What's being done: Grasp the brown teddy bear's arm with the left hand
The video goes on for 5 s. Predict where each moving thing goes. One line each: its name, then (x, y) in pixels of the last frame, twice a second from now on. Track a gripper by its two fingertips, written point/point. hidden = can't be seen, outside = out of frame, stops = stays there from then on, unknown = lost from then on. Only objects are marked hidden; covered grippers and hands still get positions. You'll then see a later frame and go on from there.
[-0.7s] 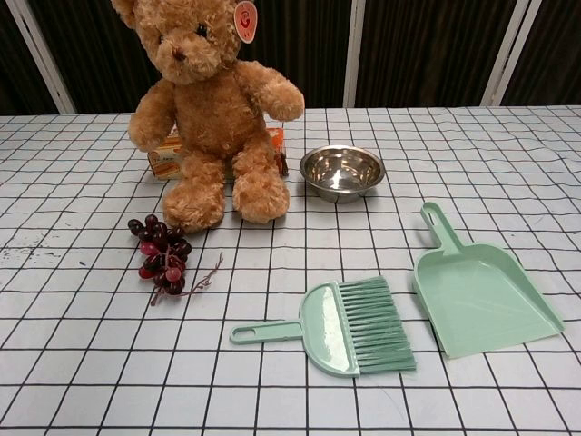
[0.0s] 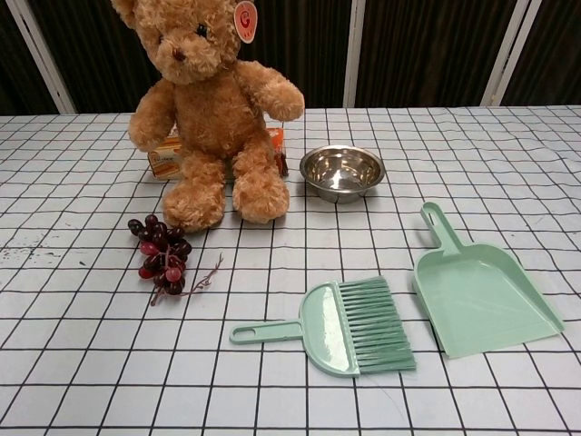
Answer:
gripper with orange fingertips: outside outside (81, 85)/(87, 133) (126, 94)/(138, 119) (151, 110)/(164, 129) (160, 110)/(174, 127) (155, 107)/(167, 122) (152, 109)/(164, 125) (155, 109)/(166, 128) (159, 109)/(170, 129) (160, 110)/(171, 131)

